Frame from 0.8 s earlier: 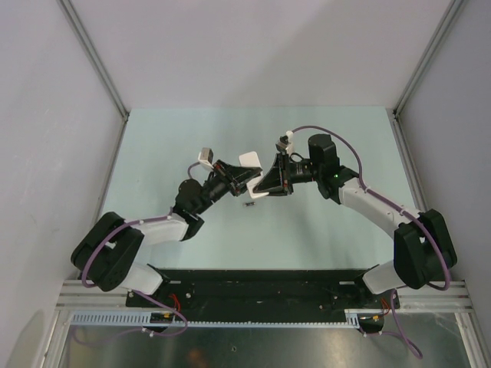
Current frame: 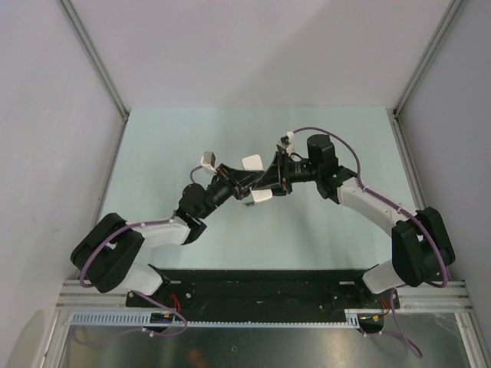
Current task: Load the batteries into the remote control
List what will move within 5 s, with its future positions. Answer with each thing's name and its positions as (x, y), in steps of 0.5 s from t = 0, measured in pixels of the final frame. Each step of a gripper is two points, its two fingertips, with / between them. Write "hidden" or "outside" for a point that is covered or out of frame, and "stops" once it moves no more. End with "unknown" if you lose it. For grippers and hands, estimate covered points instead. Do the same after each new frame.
white remote control with red keypad: (257, 179) (259, 185) (260, 191) (258, 189) (256, 185) (254, 182) stops
robot's left gripper: (266, 175)/(266, 173) (265, 178)/(265, 176) (268, 188)/(268, 186) (269, 193)/(269, 191) (267, 190)/(267, 188) (260, 176)/(260, 174) (259, 175)/(259, 173) (260, 176)/(260, 173) stops
robot's right gripper: (252, 186)/(255, 190) (253, 185)/(257, 192) (253, 186)/(259, 192) (264, 186)/(274, 187) (266, 196)/(278, 195) (259, 192)/(267, 196) (255, 192)/(260, 196) stops

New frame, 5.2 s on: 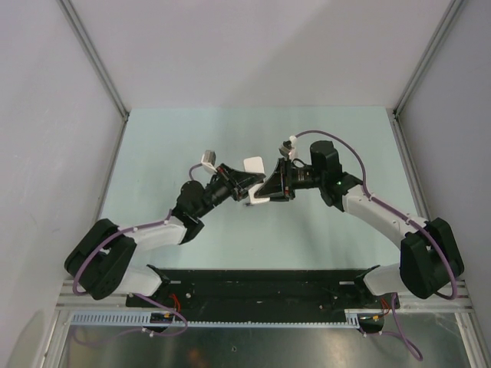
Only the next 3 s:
white remote control with red keypad: (257, 181) (256, 183) (244, 173) (220, 175) (210, 183) (215, 184) (219, 183)
robot's left gripper: (265, 178)/(265, 176) (265, 180)/(265, 178) (249, 176)/(251, 175) (209, 180)/(213, 179) (204, 184)/(208, 184) (207, 180)/(221, 182) (198, 160)/(223, 159)
robot's right gripper: (255, 194)/(257, 196) (254, 190)/(258, 195) (274, 180)/(285, 182) (288, 192)/(303, 192) (292, 191)/(307, 190) stops

